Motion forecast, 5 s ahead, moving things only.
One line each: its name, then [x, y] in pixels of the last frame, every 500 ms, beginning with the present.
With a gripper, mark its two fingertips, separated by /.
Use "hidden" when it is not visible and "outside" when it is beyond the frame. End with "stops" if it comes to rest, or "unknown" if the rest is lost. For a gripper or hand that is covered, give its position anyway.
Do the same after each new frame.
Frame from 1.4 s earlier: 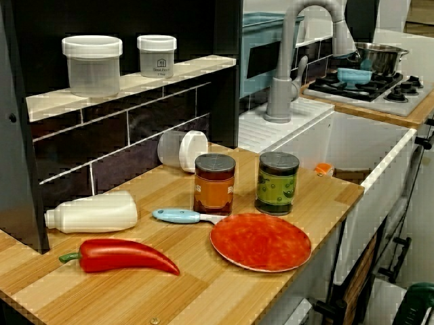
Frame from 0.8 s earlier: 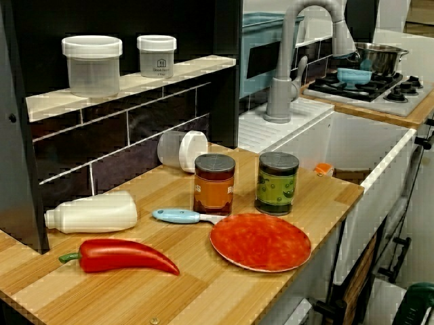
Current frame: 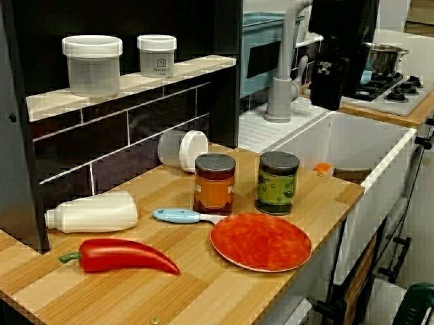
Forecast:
green can: [277, 183] [277, 183] [277, 183] [277, 183] [277, 183] [277, 183] [275, 182] [272, 182] [270, 182] [264, 180] [260, 179]
black robot gripper: [324, 107]/[346, 94] [305, 134]/[326, 118] [287, 161]/[306, 142] [283, 163]/[300, 145] [282, 165]/[296, 149] [282, 168]/[295, 152] [281, 168]/[293, 154] [279, 168]/[290, 154] [276, 168]/[287, 155] [270, 166]/[281, 154] [266, 165]/[277, 154]

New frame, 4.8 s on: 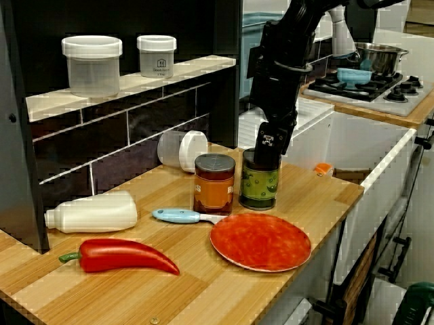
green can: [260, 179] [261, 179] [266, 179] [272, 178] [273, 178] [273, 178] [273, 178] [273, 178] [273, 177] [274, 170] [275, 165]
black robot gripper: [266, 165]/[277, 154] [269, 163]/[280, 151] [279, 150]/[290, 137] [288, 138]/[299, 123] [282, 147]/[294, 132] [272, 162]/[284, 148] [264, 176]/[277, 163] [259, 190]/[272, 178] [254, 204]/[267, 192] [264, 189]/[274, 176] [269, 180]/[279, 167]

